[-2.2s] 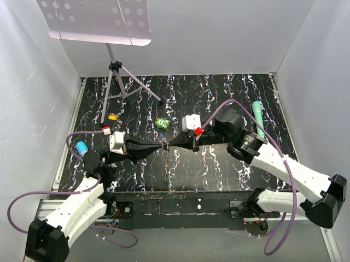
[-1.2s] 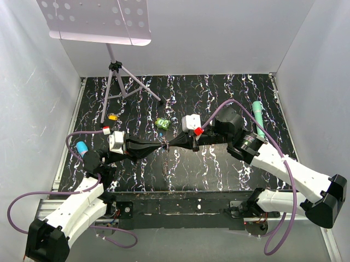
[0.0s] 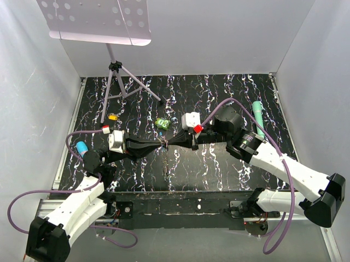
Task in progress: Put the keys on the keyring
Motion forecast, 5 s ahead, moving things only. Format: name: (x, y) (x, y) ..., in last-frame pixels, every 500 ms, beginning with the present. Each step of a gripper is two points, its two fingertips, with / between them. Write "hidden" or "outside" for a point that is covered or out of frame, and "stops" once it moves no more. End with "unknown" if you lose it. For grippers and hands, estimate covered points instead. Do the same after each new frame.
large metal keyring with keys: (165, 154) (165, 155) (165, 155) (165, 157) (165, 160) (165, 161) (165, 162) (166, 161) (167, 161) (165, 160) (164, 158)
robot's right gripper: (167, 142)/(167, 142) (167, 143)/(167, 143) (166, 143)/(166, 143) (167, 145)/(167, 145) (167, 148)/(167, 148) stops

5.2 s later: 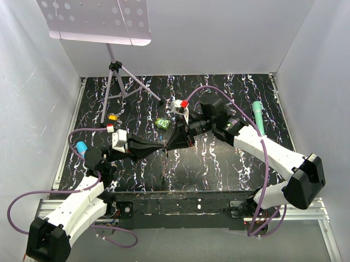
large metal keyring with keys: (164, 157) (164, 156) (164, 156) (164, 156) (167, 157) (173, 160) (179, 156) (184, 155) stops
robot's left gripper: (162, 144)/(162, 145) (161, 142)/(161, 143) (160, 141)/(161, 143) (160, 140)/(161, 142) (160, 140)/(160, 141) (154, 130)/(160, 148) (159, 132)/(164, 149) (173, 137)/(176, 152) (179, 139)/(180, 147) (183, 142)/(183, 146) (184, 142)/(185, 145)
robot's right gripper: (165, 148)/(165, 147) (167, 149)/(165, 142) (164, 145)/(162, 137) (162, 144)/(161, 142) (161, 143)/(161, 143) (168, 149)/(168, 149) (180, 143)/(180, 143) (184, 143)/(184, 143) stops

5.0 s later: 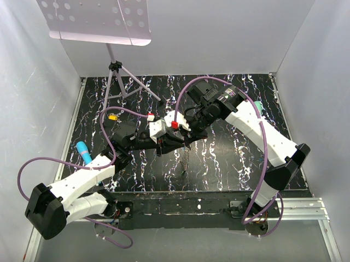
large metal keyring with keys: (185, 156) (184, 156) (181, 159) (181, 158) (179, 159) (177, 159) (176, 159) (174, 158) (173, 158) stops
robot's left gripper: (184, 142)/(185, 145) (184, 143)/(184, 144) (179, 146)/(179, 147) (178, 145)/(178, 146) (177, 146)/(177, 148) (177, 147)/(177, 148) (176, 145)/(176, 146) (172, 145)/(173, 146) (171, 144)/(172, 145) stops
robot's right gripper: (185, 144)/(185, 144) (186, 146)/(185, 143) (191, 145)/(188, 137) (187, 143)/(183, 136) (182, 143)/(177, 136) (179, 145)/(176, 140) (181, 147)/(178, 143) (189, 150)/(186, 143) (191, 148)/(188, 142) (189, 145)/(187, 139) (187, 144)/(186, 138)

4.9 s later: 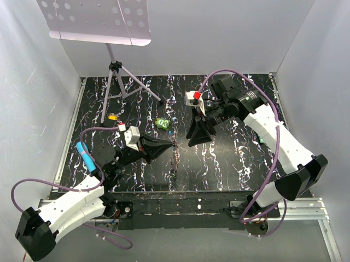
large metal keyring with keys: (175, 156) (174, 156) (176, 155) (177, 155) (178, 155) (179, 153) (182, 155) (183, 155) (182, 154) (182, 154) (179, 153)
robot's left gripper: (172, 142)/(172, 143) (172, 141)/(173, 142) (173, 141)/(174, 142) (173, 141)/(174, 142) (165, 133)/(173, 150) (174, 135)/(180, 152) (179, 140)/(181, 147) (181, 141)/(182, 145) (181, 141)/(182, 144) (181, 142)/(181, 143) (177, 141)/(177, 142)
robot's right gripper: (188, 144)/(186, 138) (186, 144)/(184, 138) (177, 143)/(176, 139) (175, 143)/(175, 143) (179, 146)/(179, 146) (182, 142)/(182, 142) (181, 143)/(181, 143) (181, 143)/(181, 143) (182, 144)/(182, 144) (181, 144)/(181, 144) (184, 140)/(182, 134)

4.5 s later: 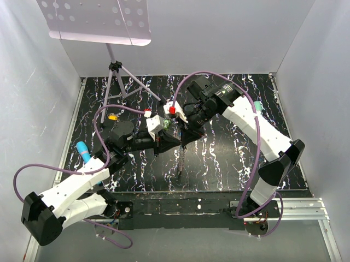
large metal keyring with keys: (182, 154) (179, 152) (177, 151) (175, 150) (175, 149) (174, 148) (175, 148) (176, 150) (177, 152) (179, 152) (184, 149)
robot's left gripper: (180, 142)/(181, 143) (177, 140)/(177, 141) (175, 135)/(175, 136) (175, 134)/(175, 134) (174, 133)/(174, 133) (172, 130)/(173, 130) (173, 132)/(173, 133) (175, 136)/(175, 137) (175, 136)/(175, 137) (168, 134)/(173, 145) (168, 134)/(175, 149)
robot's right gripper: (181, 145)/(181, 143) (184, 140)/(183, 135) (183, 137)/(182, 131) (180, 135)/(180, 132) (178, 134)/(178, 134) (176, 137)/(176, 137) (181, 135)/(180, 129) (178, 138)/(177, 133) (177, 141)/(176, 139) (180, 140)/(180, 140) (183, 134)/(183, 134)

